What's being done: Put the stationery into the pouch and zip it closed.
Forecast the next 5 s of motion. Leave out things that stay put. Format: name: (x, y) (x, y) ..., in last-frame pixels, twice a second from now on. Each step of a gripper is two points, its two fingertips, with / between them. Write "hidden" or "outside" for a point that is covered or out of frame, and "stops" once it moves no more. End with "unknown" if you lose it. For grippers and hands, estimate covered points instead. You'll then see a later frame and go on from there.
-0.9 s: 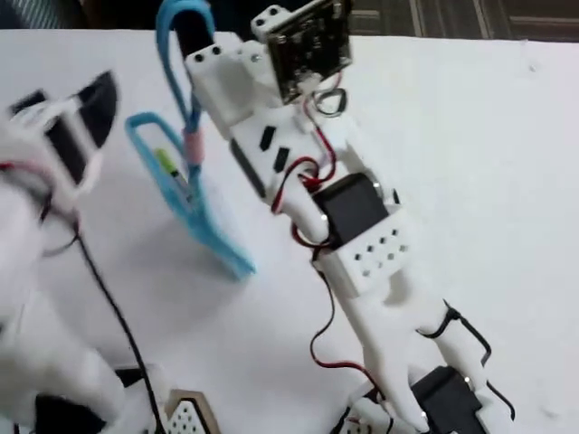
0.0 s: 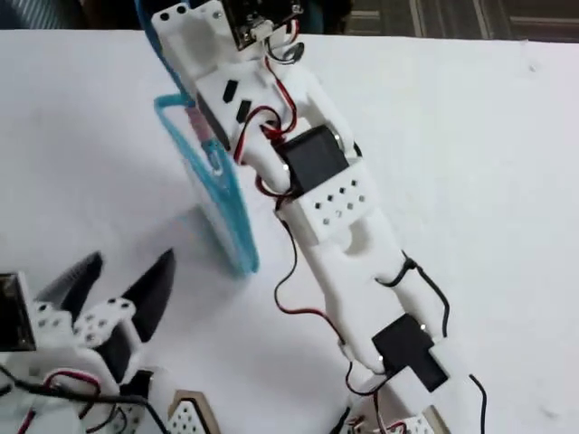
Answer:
clear pouch with blue zipper trim: (208, 188) (208, 188) (205, 186) (200, 185) (190, 188) (187, 215) (191, 216) (191, 213) (175, 179) (172, 153) (184, 148)
left gripper: (98, 252)/(172, 249) (183, 212)/(249, 220) (183, 195)/(232, 200) (178, 184)/(210, 188) (164, 189)/(187, 192) (155, 222)/(176, 225) (153, 227)/(174, 231) (151, 222)/(172, 225) (149, 177)/(165, 177) (163, 137)/(175, 137) (187, 117)/(199, 119)
right gripper: (156, 0)/(177, 0) (156, 0)/(177, 0) (154, 0)/(176, 0) (166, 0)/(187, 0) (207, 0)/(226, 0) (276, 0)/(293, 0) (316, 0)/(332, 0) (341, 0)/(356, 0) (340, 46)/(353, 43) (334, 107)/(360, 106) (336, 156)/(384, 163)

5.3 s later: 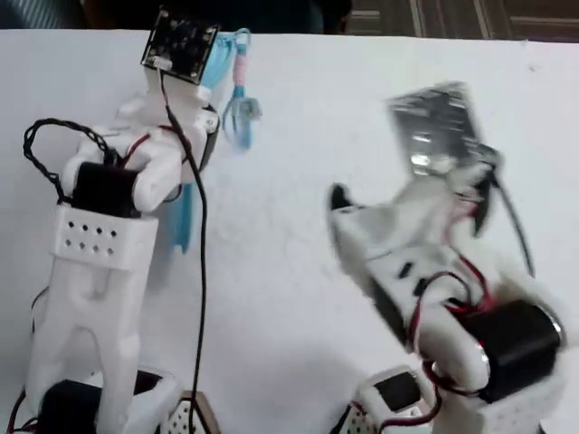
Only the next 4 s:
clear pouch with blue zipper trim: (192, 145) (229, 162) (227, 183) (266, 211) (306, 214) (329, 231) (333, 235) stops
left gripper: (201, 105)/(214, 108) (275, 171)/(290, 182) (267, 170)/(295, 201) (261, 133)/(302, 192) (145, 91)/(230, 89) (72, 91)/(150, 80) (38, 160)/(64, 158) (89, 205)/(105, 211) (128, 235)/(143, 242)
right gripper: (337, 186)/(398, 197) (426, 224)/(453, 233) (422, 243)/(441, 246) (417, 244)/(434, 246) (419, 237)/(435, 240) (420, 229)/(434, 232) (356, 244)/(371, 241) (350, 260)/(364, 256) (368, 279)/(381, 275)

